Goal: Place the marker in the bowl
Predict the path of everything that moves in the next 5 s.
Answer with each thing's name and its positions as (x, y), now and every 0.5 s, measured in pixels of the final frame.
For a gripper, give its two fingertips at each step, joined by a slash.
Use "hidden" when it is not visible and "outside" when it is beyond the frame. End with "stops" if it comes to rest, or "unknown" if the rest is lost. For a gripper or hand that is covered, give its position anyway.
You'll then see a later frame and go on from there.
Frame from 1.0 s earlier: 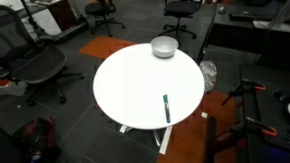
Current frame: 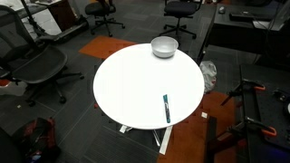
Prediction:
teal and black marker: (167, 109) (167, 109) (167, 109) (167, 109) (167, 109) (167, 109) (167, 109) (167, 109) (166, 103) (164, 94) (162, 85)
gripper: (284, 33)/outside (244, 51)/(239, 69) (212, 73)/(195, 85) (190, 87)/(169, 94) (177, 92)/(156, 96) (174, 103)/(154, 107) (177, 106)/(157, 110) (176, 105)/(159, 108) (170, 107)/(164, 108) (168, 105)/(165, 106) (163, 83)/(159, 83)

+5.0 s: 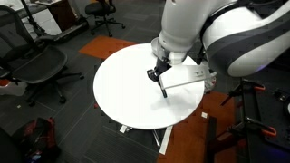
teal and black marker: (162, 85) (171, 54) (180, 26) (182, 24) (176, 30) (169, 36) (166, 41) (165, 43) (165, 46) stops
gripper: (163, 83)/(159, 83) (169, 45)/(165, 46) (182, 19)/(178, 19) (183, 19)/(180, 20) (176, 26)/(173, 26) (171, 33)/(168, 33) (167, 38)/(165, 38) (169, 40)/(161, 38) (170, 35)/(155, 33) (173, 22)/(157, 21) (184, 9)/(168, 9)

